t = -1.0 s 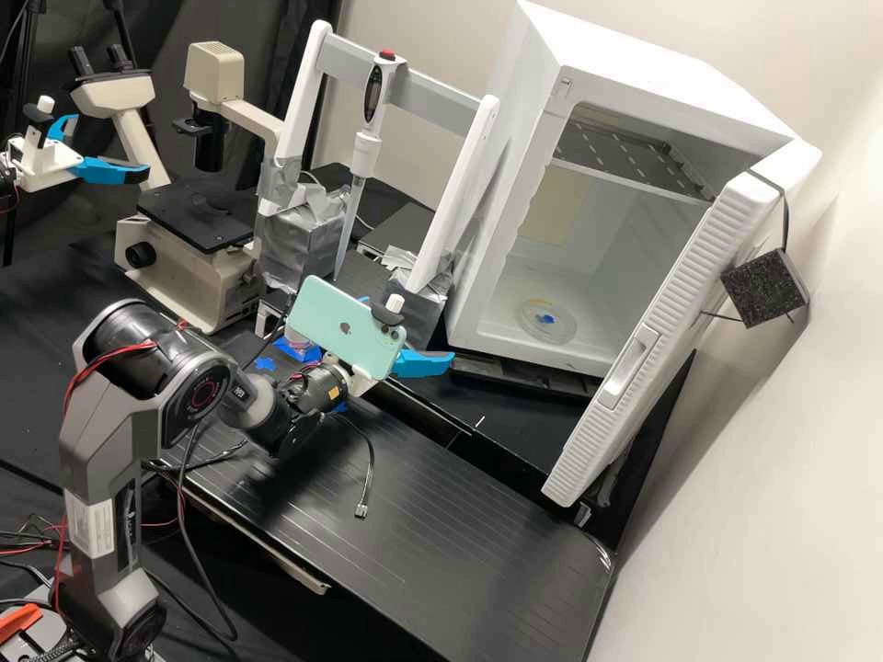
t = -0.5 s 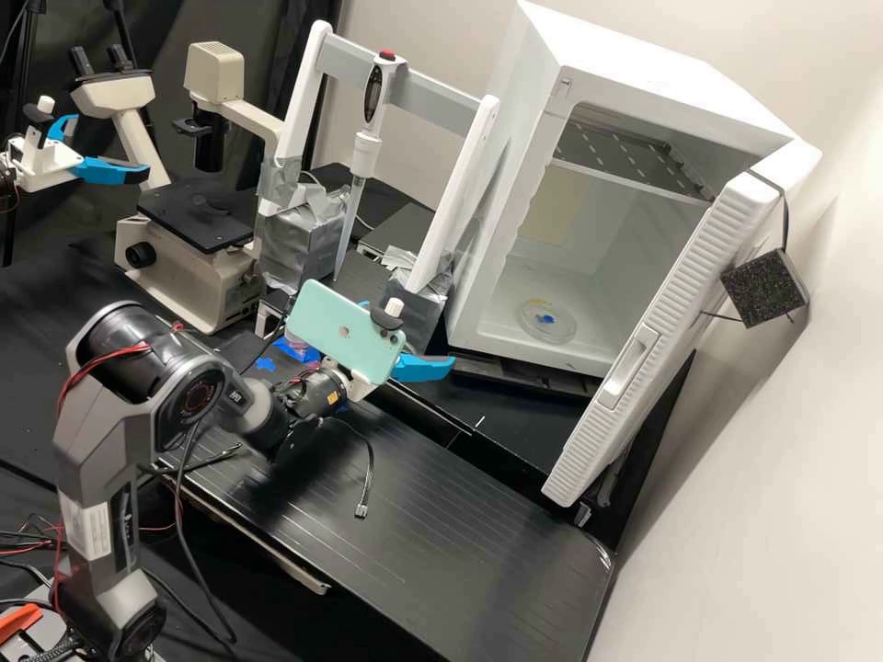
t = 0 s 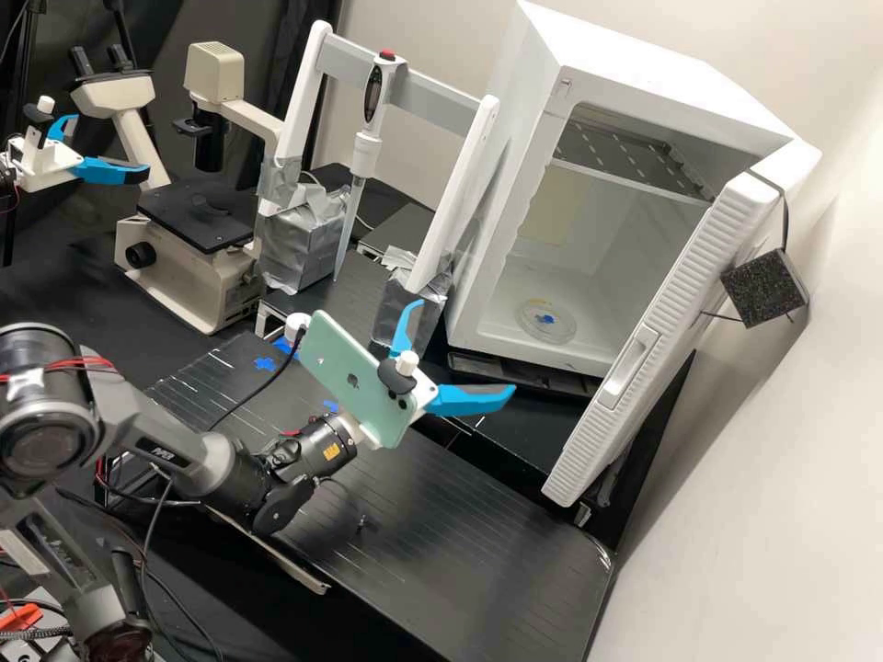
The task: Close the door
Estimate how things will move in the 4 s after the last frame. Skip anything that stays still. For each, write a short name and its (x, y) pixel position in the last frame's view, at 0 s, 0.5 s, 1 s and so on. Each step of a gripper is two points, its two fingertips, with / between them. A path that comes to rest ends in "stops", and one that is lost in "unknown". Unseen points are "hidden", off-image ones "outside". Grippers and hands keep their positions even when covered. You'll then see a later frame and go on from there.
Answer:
white incubator door: (679, 320) (679, 320) (679, 320) (679, 320) (679, 320) (679, 320) (667, 307) (646, 279) (624, 245)
robot's right gripper: (510, 399)/(403, 299) (595, 484)/(505, 346) (617, 457)/(523, 343) (615, 449)/(522, 339) (629, 458)/(538, 346) (629, 455)/(539, 346) (597, 435)/(502, 322) (543, 385)/(436, 285) (498, 337)/(378, 260)

